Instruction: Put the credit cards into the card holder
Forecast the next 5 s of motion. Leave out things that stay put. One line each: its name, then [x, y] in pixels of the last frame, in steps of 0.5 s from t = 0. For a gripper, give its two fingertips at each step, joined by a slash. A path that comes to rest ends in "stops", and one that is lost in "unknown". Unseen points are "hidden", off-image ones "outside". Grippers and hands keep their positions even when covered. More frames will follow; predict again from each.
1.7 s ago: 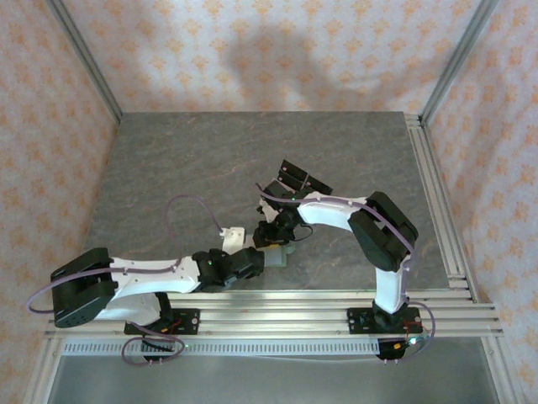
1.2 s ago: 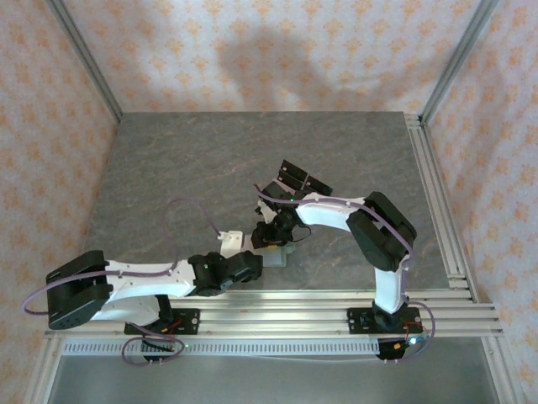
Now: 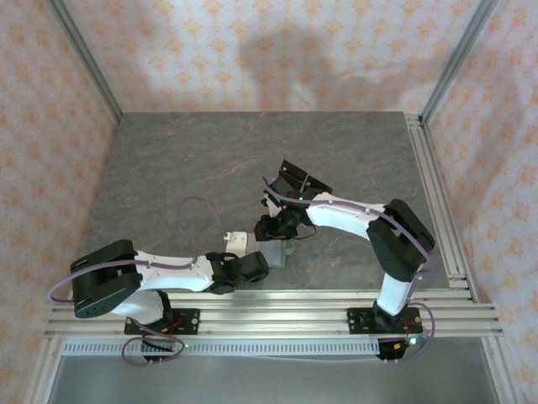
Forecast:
robot's left gripper: [225, 257]/[255, 259] [225, 257]/[255, 259] [224, 255]/[254, 256] [211, 246]/[242, 243] [199, 250]/[231, 246] [199, 249]/[231, 246] [203, 245]/[235, 244] [215, 245]/[246, 247] [223, 239]/[253, 242] [222, 234]/[252, 236] [207, 216]/[239, 213]
robot's right gripper: [259, 239]/[269, 238] [266, 247]/[277, 247] [260, 245]/[270, 245] [241, 238]/[251, 238] [237, 241]/[248, 240] [271, 242]/[283, 241] [289, 248]/[300, 246] [298, 240]/[298, 240] [308, 244]/[308, 244] [296, 221]/[307, 222] [288, 190]/[300, 188]

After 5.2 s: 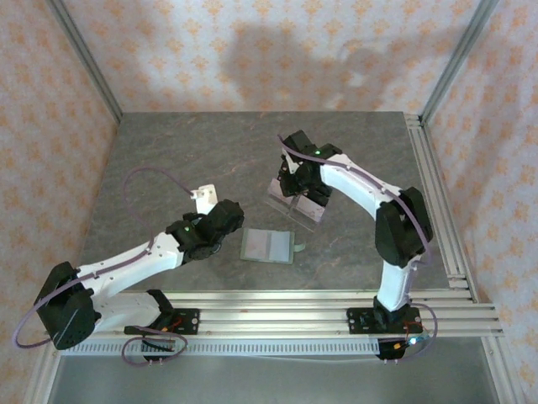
pale pink credit card: [281, 191] [280, 189] [280, 189] [280, 189] [280, 189] [281, 189] hidden hidden hidden [279, 194] [281, 227]
robot's left gripper: [199, 213]/[231, 206] [199, 216]/[230, 209] [198, 217]/[230, 209] [200, 219]/[231, 211] [200, 220]/[231, 213] [200, 220]/[231, 213] [202, 221]/[233, 214] [203, 221]/[234, 215] [207, 220]/[239, 218] [216, 228]/[246, 231] [220, 236]/[250, 242]
robot's right gripper: [288, 191]/[299, 188] [283, 189]/[293, 185] [283, 192]/[291, 189] [284, 192]/[292, 189] [280, 184]/[289, 180] [281, 187]/[287, 183] [282, 185]/[283, 185] [281, 181]/[281, 181] [277, 171]/[277, 171] [287, 207]/[287, 207] [285, 231]/[285, 231]

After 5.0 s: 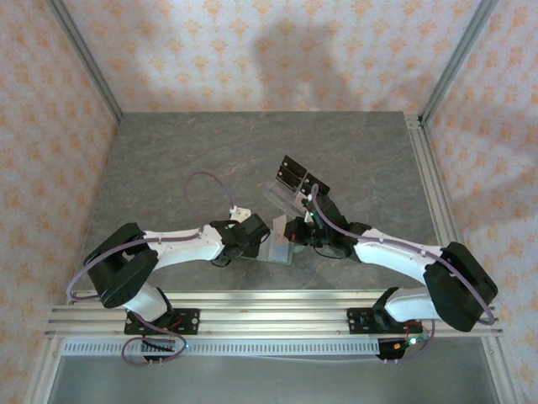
pale pink credit card: [281, 229] [278, 234] [275, 238] [273, 238] [272, 238] [268, 241] stops
robot's right gripper: [285, 231]/[285, 231] [283, 236]/[283, 236] [280, 239]/[280, 239] [279, 239]/[279, 239] [278, 240]/[278, 240] [276, 241]/[276, 241] [276, 241]/[276, 241] [275, 242]/[275, 242] stops

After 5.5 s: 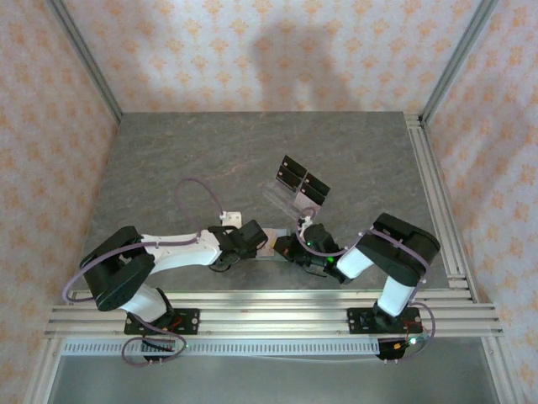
robot's left gripper: [216, 243]/[246, 243] [216, 244]/[246, 243] [212, 245]/[242, 245] [201, 242]/[231, 239] [195, 249]/[225, 246] [196, 250]/[226, 248] stops
robot's right gripper: [272, 244]/[272, 244] [265, 241]/[268, 244] [264, 236]/[272, 240] [271, 229]/[272, 229] [276, 240]/[276, 240] [275, 244]/[275, 244] [273, 243]/[273, 243] [264, 242]/[264, 242] [257, 240]/[257, 240] [263, 235]/[263, 235] [268, 237]/[268, 237]

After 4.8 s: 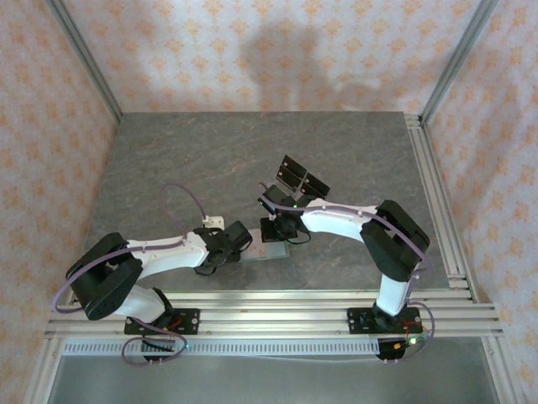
robot's right gripper: [268, 236]/[268, 236] [267, 240]/[267, 240] [262, 239]/[262, 239] [268, 238]/[268, 238] [277, 240]/[277, 240] [272, 236]/[272, 236] [269, 243]/[269, 243] [264, 243]/[264, 243] [263, 243]/[263, 243] [261, 230]/[268, 230] [271, 229]/[281, 228]

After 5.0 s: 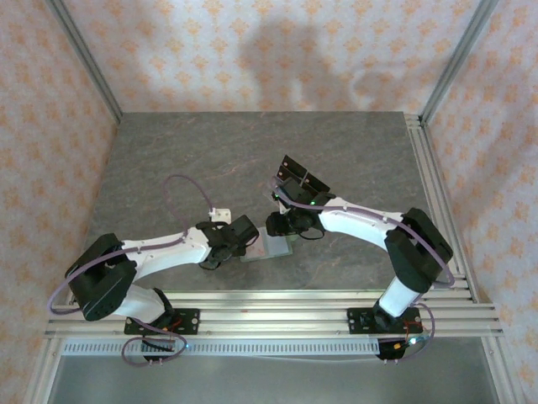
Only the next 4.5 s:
robot's left gripper: [204, 241]/[235, 241] [204, 241]/[235, 240] [204, 238]/[235, 237] [202, 236]/[233, 233] [203, 234]/[234, 232] [205, 234]/[236, 232] [209, 235]/[239, 232] [205, 231]/[235, 227] [209, 234]/[239, 230] [223, 236]/[252, 235]
robot's right gripper: [271, 229]/[281, 228] [271, 236]/[283, 233] [272, 234]/[284, 231] [273, 234]/[284, 231] [274, 235]/[286, 233] [275, 236]/[286, 235] [277, 228]/[288, 227] [285, 237]/[297, 236] [286, 236]/[298, 235] [288, 240]/[296, 239]

